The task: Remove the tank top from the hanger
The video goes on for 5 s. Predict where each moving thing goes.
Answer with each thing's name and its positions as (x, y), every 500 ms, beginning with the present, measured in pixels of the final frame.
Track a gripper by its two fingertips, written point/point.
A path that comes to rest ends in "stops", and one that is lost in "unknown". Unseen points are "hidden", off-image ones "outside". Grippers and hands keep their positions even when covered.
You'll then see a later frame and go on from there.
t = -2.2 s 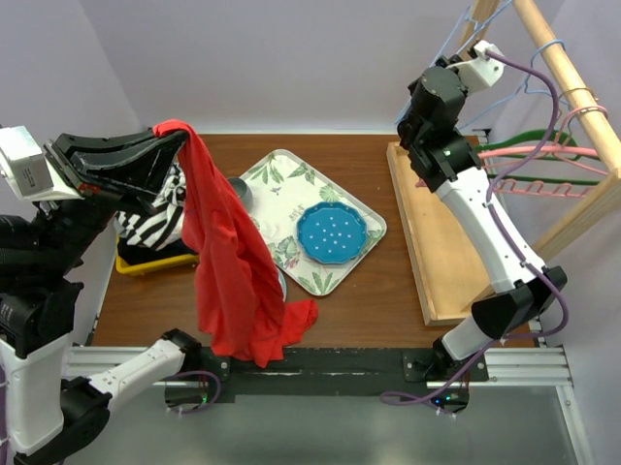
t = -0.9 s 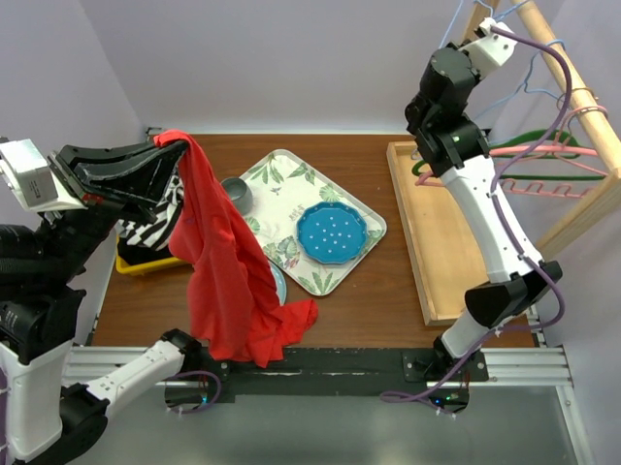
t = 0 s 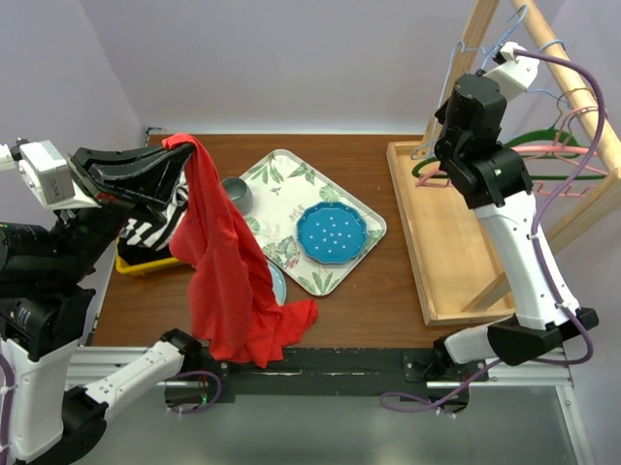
red tank top: (231, 266) (229, 266) (229, 266) (229, 265) (233, 263) (234, 262) (229, 262) (220, 265) (215, 268) (232, 253) (286, 205)
light blue wire hanger: (467, 89) (473, 89) (476, 87) (482, 80) (489, 68) (488, 71) (488, 73) (494, 72) (494, 73) (492, 75) (488, 78)
robot's left gripper: (191, 137)/(191, 137) (184, 138)/(184, 138) (183, 139)/(183, 139) (188, 134)/(188, 134) (196, 127)/(196, 127) (195, 121)/(195, 121) (179, 117)/(179, 117) (174, 118)/(174, 118) (175, 118)/(175, 118) (172, 129)/(173, 129) (175, 180)/(218, 204)
robot's right gripper: (467, 96)/(467, 96) (479, 97)/(479, 97) (487, 85)/(487, 85) (464, 81)/(470, 85) (398, 105)/(436, 104) (310, 178)/(331, 147) (254, 250)/(267, 217) (224, 293)/(231, 259) (230, 309)/(231, 275) (246, 259)/(246, 259) (281, 140)/(281, 140)

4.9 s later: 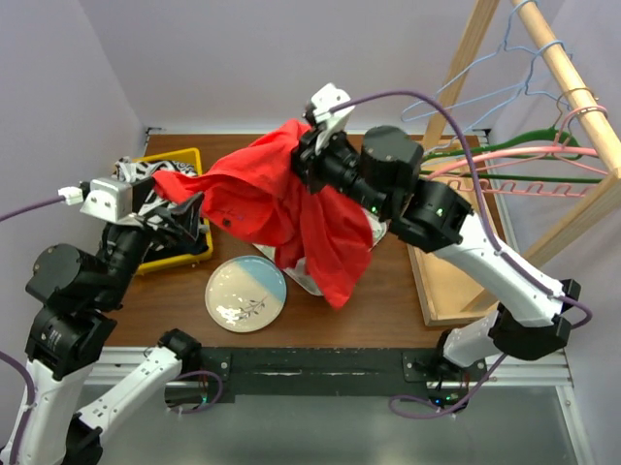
red tank top: (288, 205) (281, 205) (273, 205) (270, 214) (210, 158) (165, 162) (161, 187) (166, 193) stops
robot's left gripper: (157, 177)/(203, 191) (211, 197)/(243, 234) (238, 173)/(266, 214) (279, 198)/(280, 200) (201, 146)/(205, 147) (122, 113)/(126, 112) (154, 201)/(157, 200) (133, 197)/(156, 186) (124, 160)/(154, 147) (151, 208)/(178, 195) (138, 196)/(171, 181)
robot's right gripper: (282, 152)/(282, 152) (274, 152)/(274, 152) (262, 152)/(262, 152) (254, 179)/(255, 179) (293, 218)/(316, 186) (292, 237)/(313, 208) (301, 251)/(320, 221) (308, 251)/(327, 220) (304, 251)/(323, 220) (298, 251)/(320, 224) (304, 241)/(332, 220)

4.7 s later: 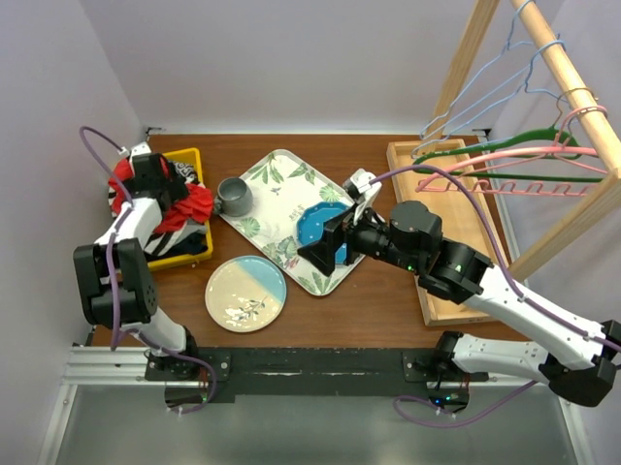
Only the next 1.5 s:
red tank top: (163, 196) (163, 191) (157, 186) (155, 185)
robot's left gripper: (148, 205)/(177, 192) (145, 183)/(181, 173) (214, 201)/(240, 221) (224, 212)/(248, 238)
robot's right gripper: (300, 250)/(324, 225) (306, 233)/(336, 213) (326, 216)/(358, 203) (334, 216)/(365, 204)

